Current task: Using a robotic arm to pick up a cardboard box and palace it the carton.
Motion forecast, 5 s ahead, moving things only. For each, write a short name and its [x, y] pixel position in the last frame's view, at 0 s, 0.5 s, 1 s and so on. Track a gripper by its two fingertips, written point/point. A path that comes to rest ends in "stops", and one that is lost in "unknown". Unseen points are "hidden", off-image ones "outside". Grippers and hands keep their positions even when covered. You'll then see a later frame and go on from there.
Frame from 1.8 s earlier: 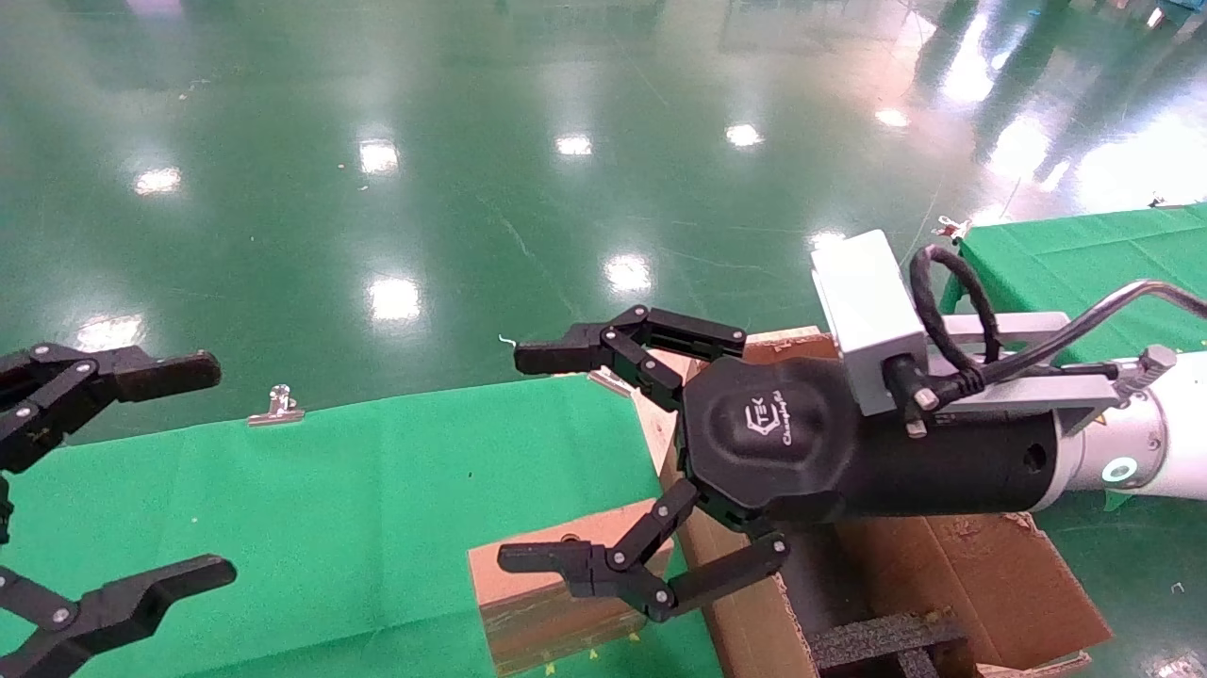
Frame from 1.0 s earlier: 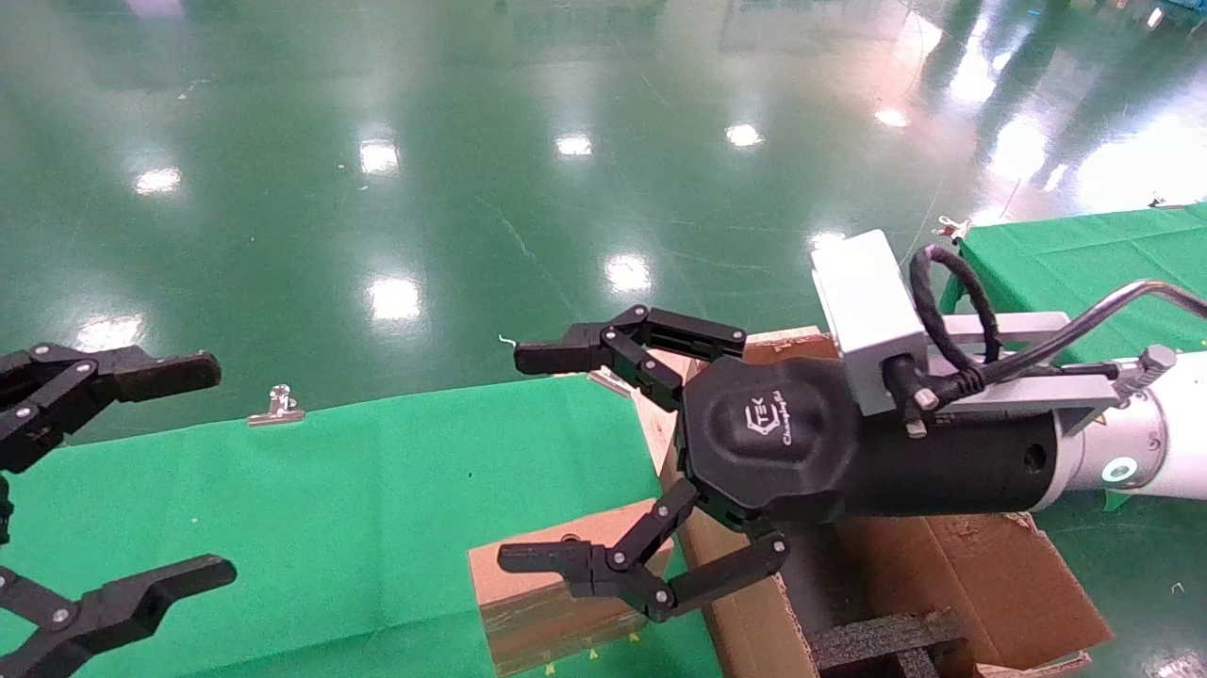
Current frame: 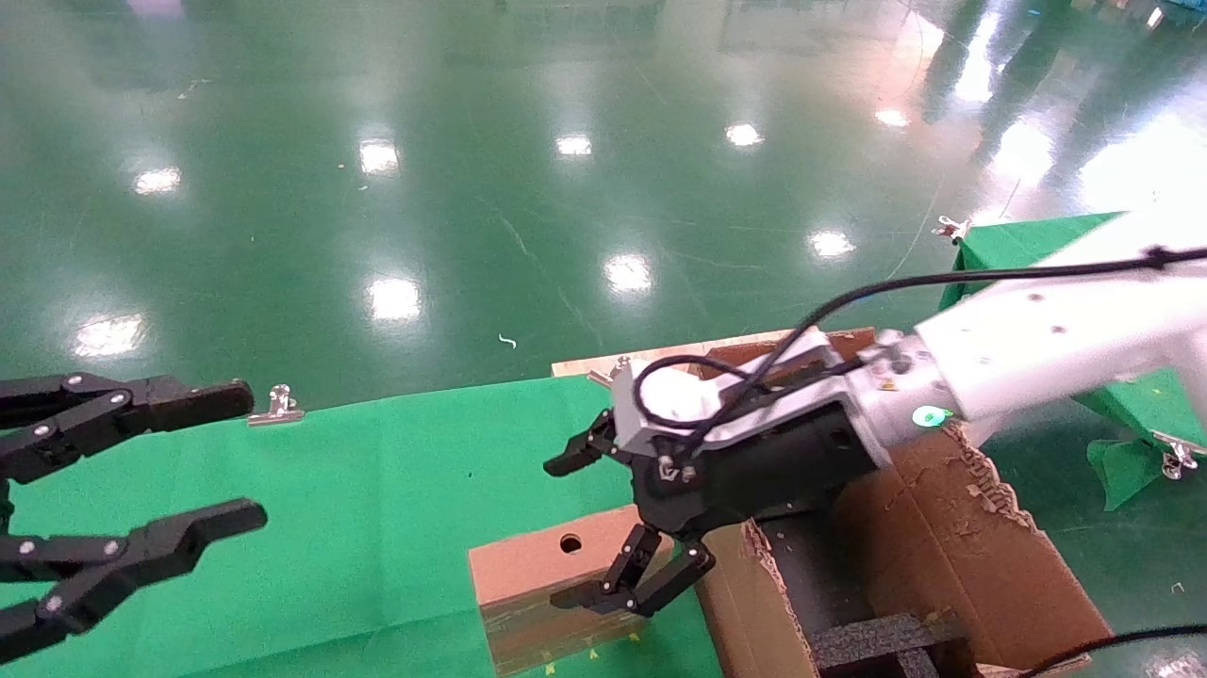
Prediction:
small brown cardboard box: [571, 586] [571, 586] [571, 586] [573, 588] [577, 600] [578, 595] [600, 428] [683, 312] [881, 360] [956, 404] [946, 402]
robot's left gripper: [105, 546]/[95, 424] [120, 501]/[116, 454] [121, 483]/[120, 471] [121, 494]/[117, 460] [109, 537]/[100, 429] [85, 578]/[73, 407] [74, 592]/[63, 401] stops
robot's right gripper: [556, 592]/[546, 487] [611, 606]/[588, 518] [651, 607]/[615, 525] [648, 606]/[614, 527] [640, 599]/[614, 540] [627, 573]/[615, 541] [643, 402]/[639, 374] [736, 281]/[736, 253] [937, 331]/[941, 304] [1013, 396]/[1019, 371] [994, 390]/[1004, 370]

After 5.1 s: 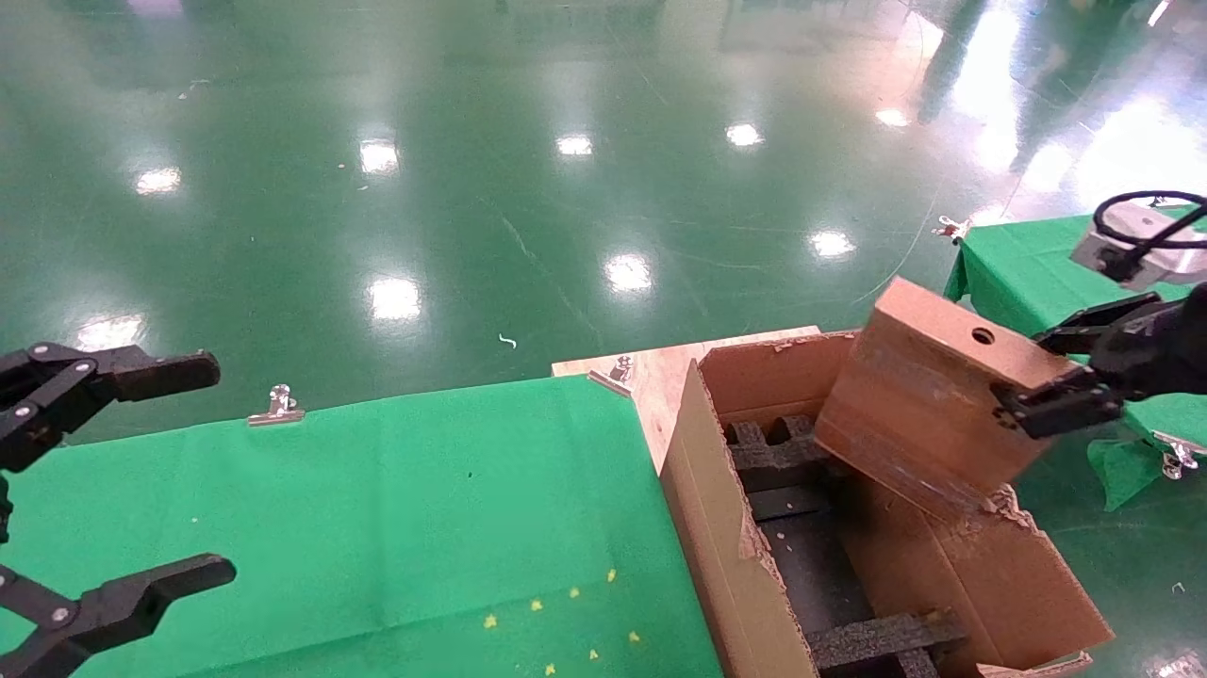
small brown cardboard box: [941, 399] [951, 416] [951, 438] [960, 439] [951, 449] [937, 453] [924, 465] [915, 488] [910, 508] [907, 524] [902, 533]
robot's right gripper: [987, 389]/[999, 370] [976, 408]/[995, 396] [978, 423]/[998, 414] [987, 421]/[1009, 416] [972, 439]/[994, 434] [959, 439]/[981, 433] [946, 447]/[967, 442] [932, 475]/[952, 469] [929, 503]/[949, 498] [921, 529]/[940, 524] [914, 544]/[933, 540]

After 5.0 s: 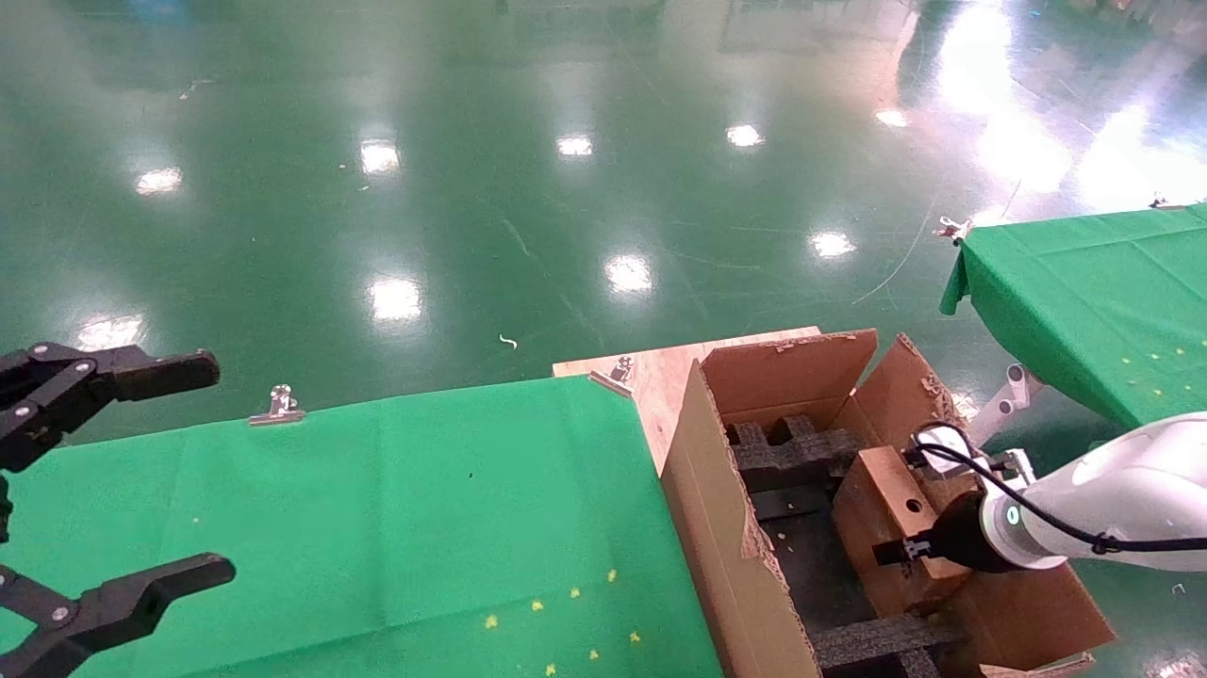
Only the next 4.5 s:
small brown cardboard box: [902, 533] [903, 539] [893, 544] [882, 550] [871, 556] stops
robot's right gripper: [914, 544]/[933, 540] [914, 550]/[933, 545] [904, 533]/[939, 524] [838, 406]/[894, 393] [734, 308]/[799, 297] [697, 307]/[761, 295] [620, 364]/[676, 333] [537, 433]/[581, 372] [487, 494]/[514, 393] [497, 539]/[505, 389]

